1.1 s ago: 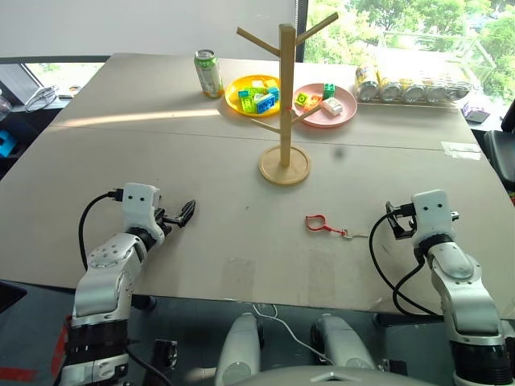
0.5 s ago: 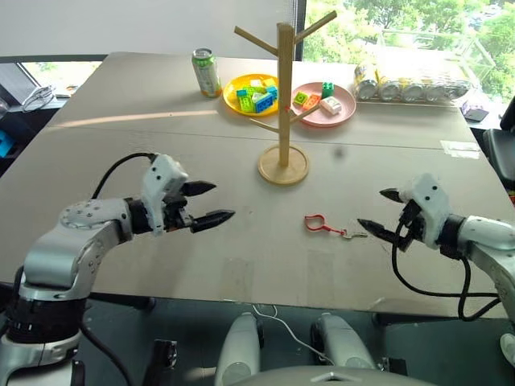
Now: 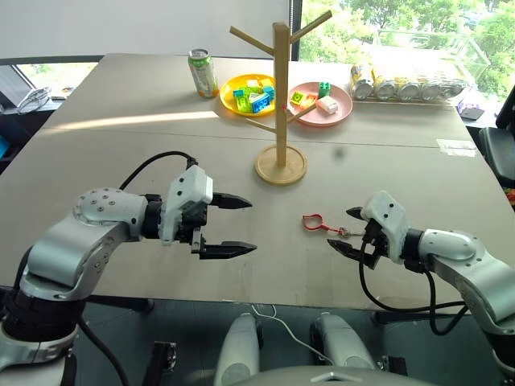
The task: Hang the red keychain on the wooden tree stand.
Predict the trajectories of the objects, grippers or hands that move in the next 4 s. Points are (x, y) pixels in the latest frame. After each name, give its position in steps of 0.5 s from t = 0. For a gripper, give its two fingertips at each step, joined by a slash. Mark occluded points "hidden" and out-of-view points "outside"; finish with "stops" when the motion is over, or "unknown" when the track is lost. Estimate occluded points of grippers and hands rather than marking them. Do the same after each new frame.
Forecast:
red keychain with key: (328, 228) (328, 228) (325, 208) (320, 183) (318, 147) (304, 122) (302, 120) (288, 123) (274, 125)
left gripper: (257, 247)/(253, 205) (257, 244)/(252, 202) (261, 228)/(252, 187) (266, 208)/(253, 168) (268, 179)/(248, 141) (263, 152)/(237, 121) (264, 149)/(236, 119) (264, 147)/(236, 117) (264, 145)/(235, 114)
right gripper: (327, 240)/(346, 211) (314, 236)/(332, 210) (317, 215)/(330, 196) (322, 187)/(328, 178) (319, 147)/(321, 143) (306, 121)/(309, 117) (305, 121)/(309, 114) (298, 135)/(313, 115) (292, 152)/(320, 115)

